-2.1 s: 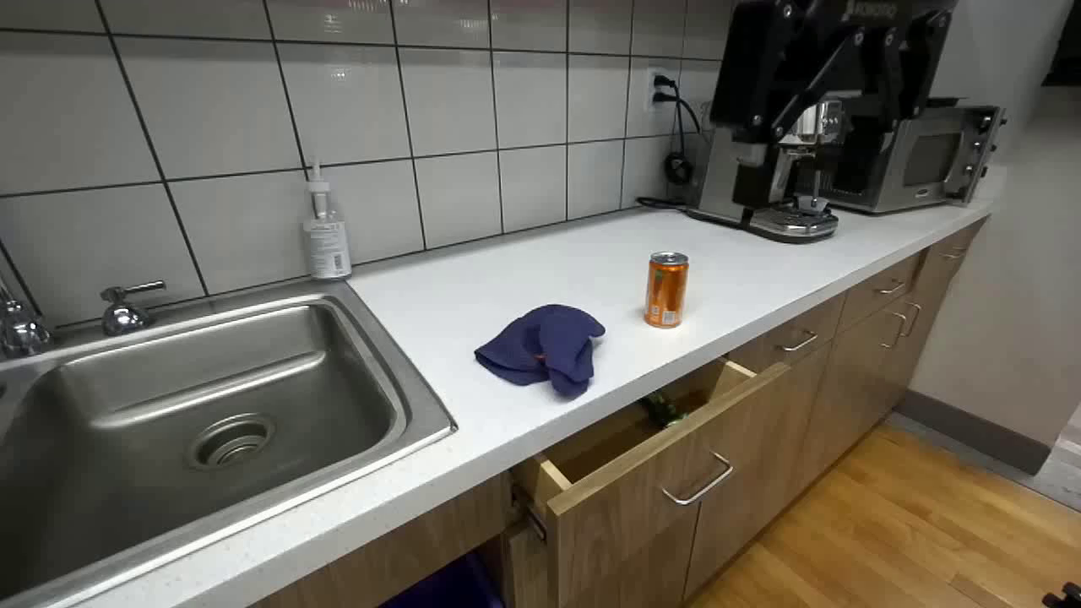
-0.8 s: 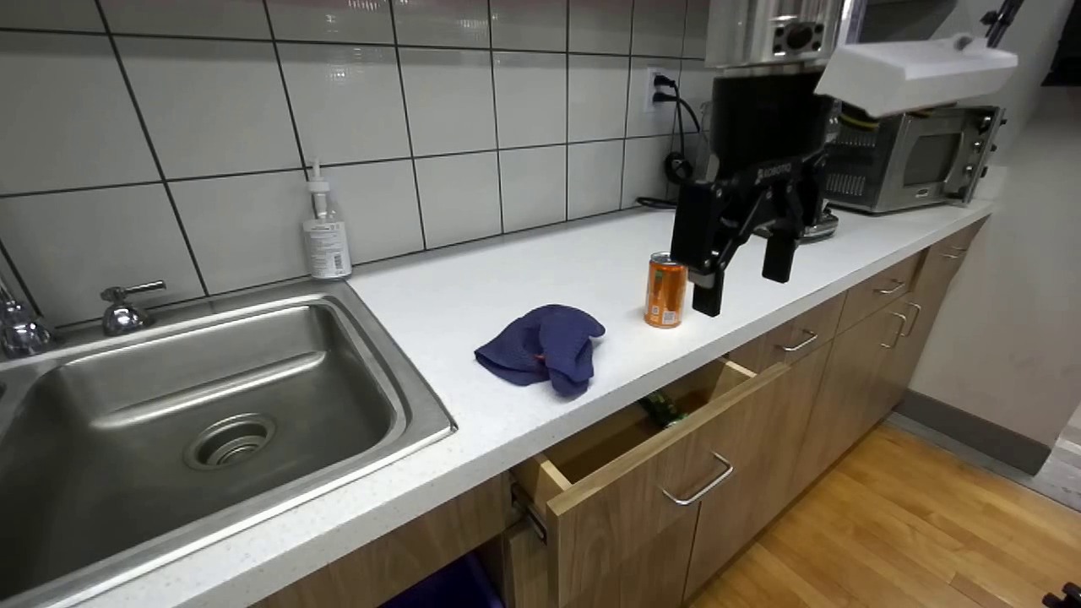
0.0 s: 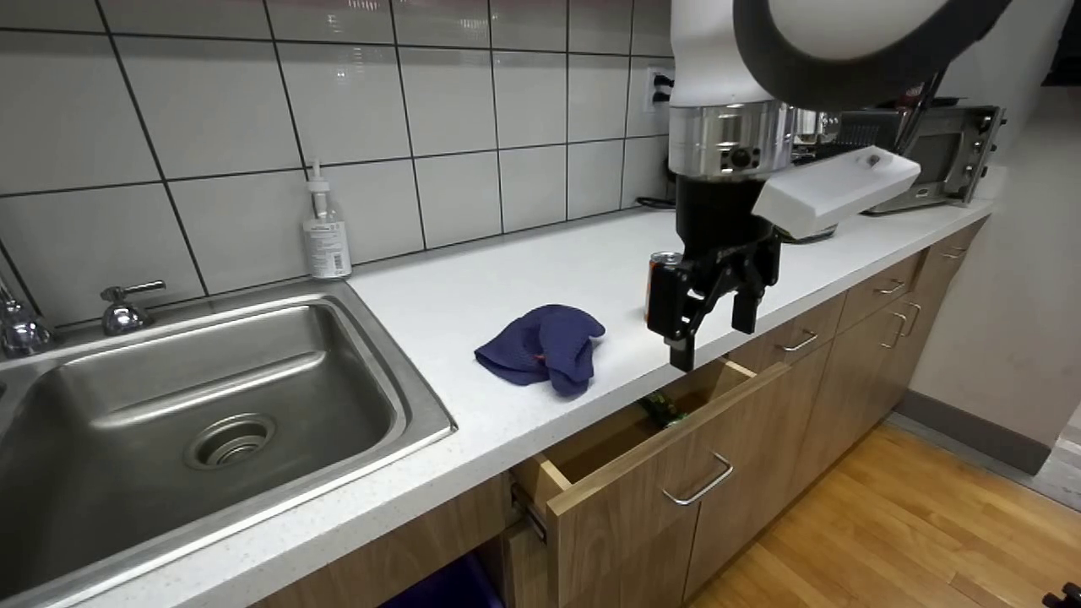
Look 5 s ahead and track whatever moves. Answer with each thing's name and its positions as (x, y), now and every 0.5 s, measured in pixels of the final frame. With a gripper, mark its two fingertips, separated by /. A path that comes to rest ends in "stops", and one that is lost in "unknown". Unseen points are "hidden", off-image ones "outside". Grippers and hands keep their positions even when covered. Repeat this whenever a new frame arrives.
gripper: (738, 328)/(685, 365) (724, 344)/(672, 378) (723, 358)/(672, 391) (712, 371)/(667, 406) (710, 375)/(666, 411) (710, 375)/(666, 412) (691, 387)/(647, 423) (673, 396)/(632, 433) (670, 400)/(632, 440) (674, 407)/(633, 445) (681, 410)/(634, 441)

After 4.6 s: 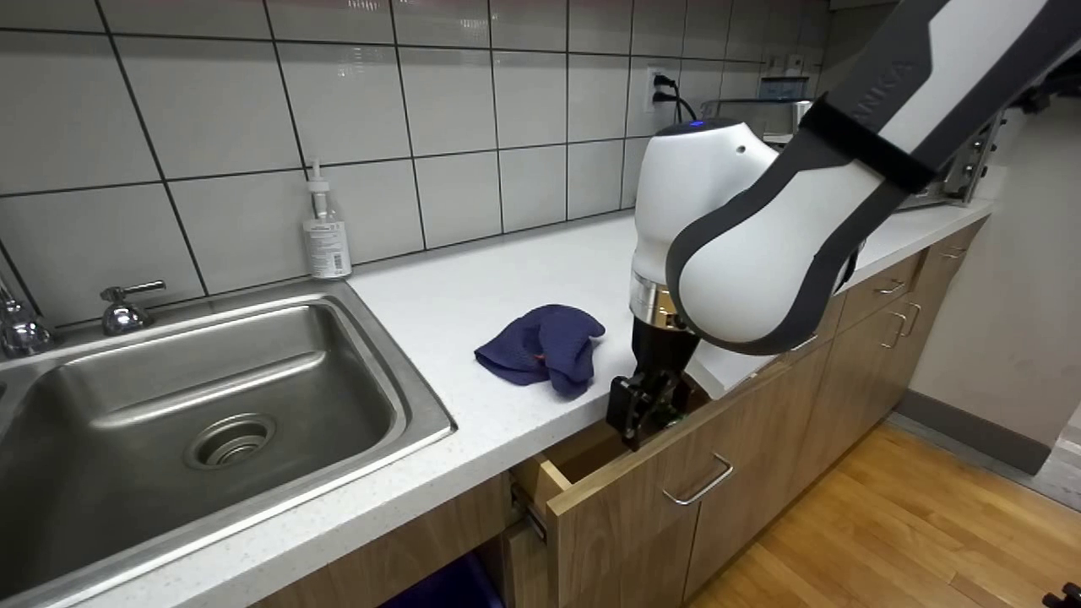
wooden drawer with metal handle: (625, 439) (625, 439) (625, 439) (625, 440) (627, 441) (632, 445) (641, 451) (652, 459) (665, 469) (680, 480) (692, 489)
green snack bar: (652, 402) (652, 402) (652, 402) (653, 402) (654, 403) (659, 406) (670, 412) (679, 418) (691, 425) (703, 433) (713, 439)
gripper: (675, 408)/(633, 444) (681, 410)/(635, 441) (682, 411)/(636, 441) (681, 414)/(635, 444) (681, 415)/(634, 443) (687, 419)/(640, 448) (697, 434)/(651, 466) (709, 443)/(663, 477) (725, 455)/(679, 491) (741, 470)/(695, 510) (758, 486)/(711, 529)

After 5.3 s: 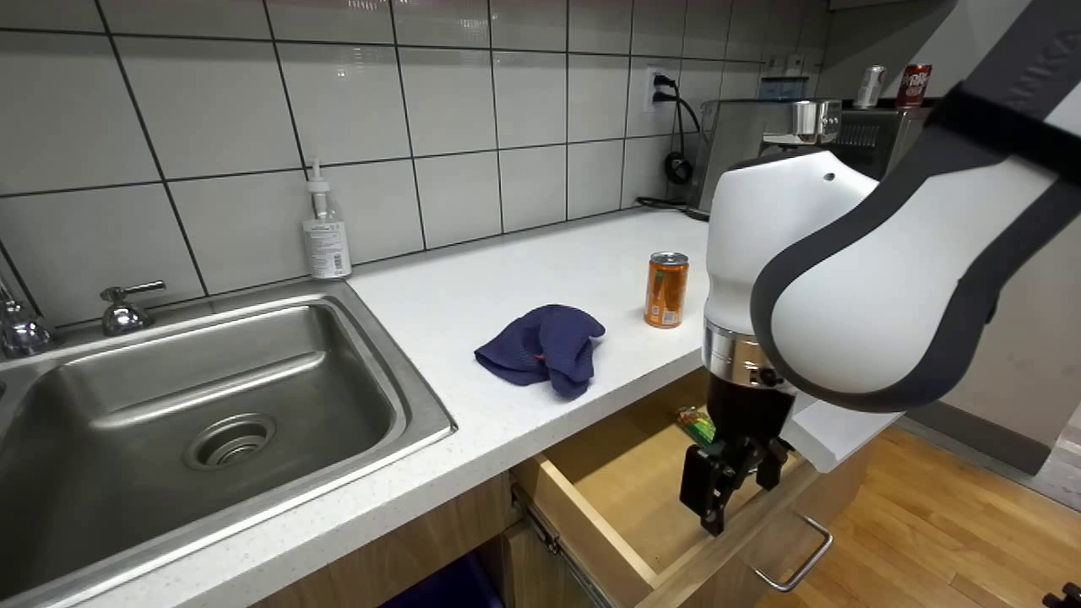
gripper: (761, 487)/(713, 530) (762, 464)/(711, 504) (750, 400)/(697, 431) (750, 340)/(695, 360) (741, 301)/(687, 317) (746, 278)/(692, 290) (740, 263)/(687, 274) (713, 263)/(662, 275) (693, 267)/(645, 279) (684, 272)/(644, 282) (681, 274)/(649, 283)

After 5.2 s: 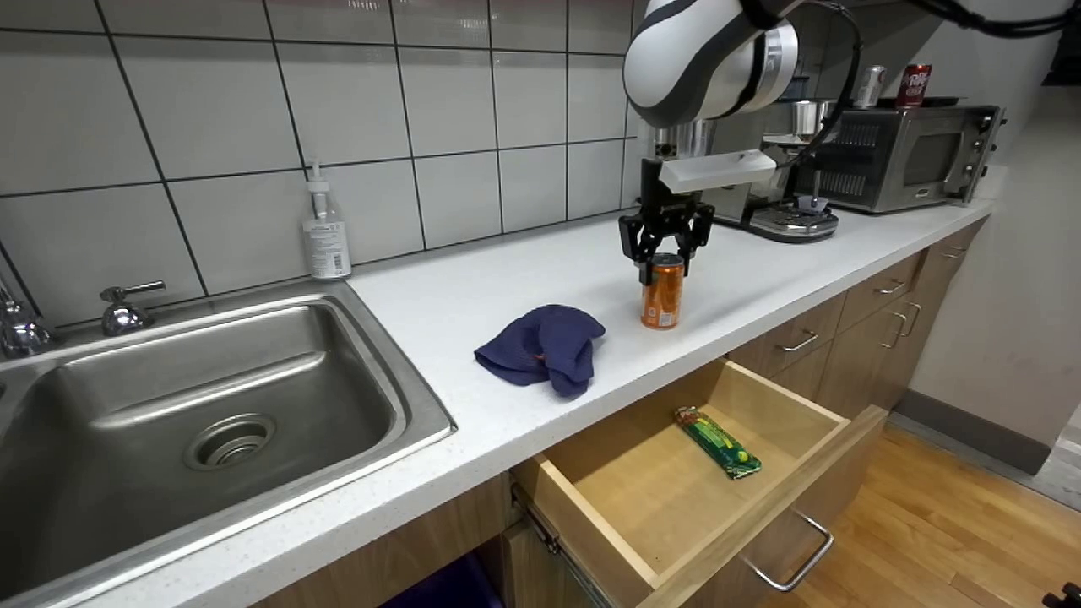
orange soda can: (662, 292) (664, 289) (665, 306) (654, 329) (651, 350) (665, 378) (675, 404) (676, 423) (667, 439) (659, 453) (660, 465)
gripper: (681, 275)/(649, 283) (681, 269)/(650, 281) (683, 282)/(653, 298) (665, 307)/(637, 326) (660, 322)/(635, 345) (675, 348)/(653, 375) (683, 372)/(664, 402) (684, 389)/(669, 422) (671, 407)/(658, 441) (662, 422)/(650, 457) (664, 431)/(652, 466)

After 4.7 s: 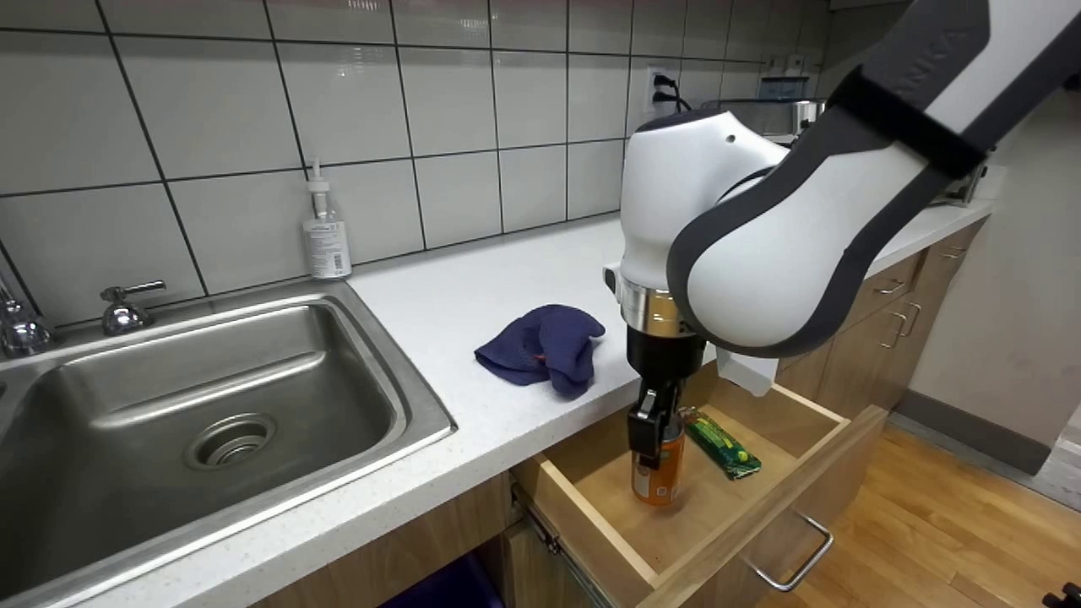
orange soda can: (657, 459) (662, 470) (663, 483) (665, 492) stops
gripper: (663, 427)/(650, 462) (666, 435)/(653, 470) (672, 453)/(654, 485) (677, 461)/(652, 491) (676, 464)/(650, 492) (680, 454)/(641, 495) (680, 452)/(640, 495) (677, 436)/(636, 478) (677, 415)/(636, 457) stops

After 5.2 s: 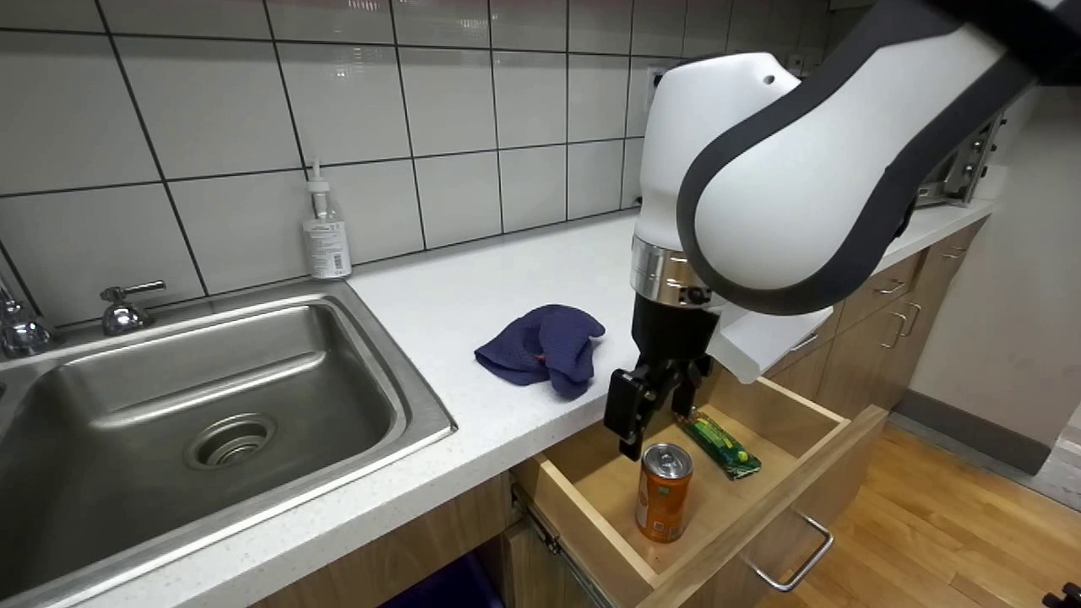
gripper: (676, 412)/(632, 453) (703, 414)/(658, 458) (736, 428)/(689, 475) (762, 459)/(711, 504) (787, 479)/(738, 528) (809, 496)/(763, 549) (826, 513)/(781, 570) (838, 531)/(795, 590) (839, 540)/(797, 601) (814, 526)/(777, 589) (796, 524)/(759, 584)

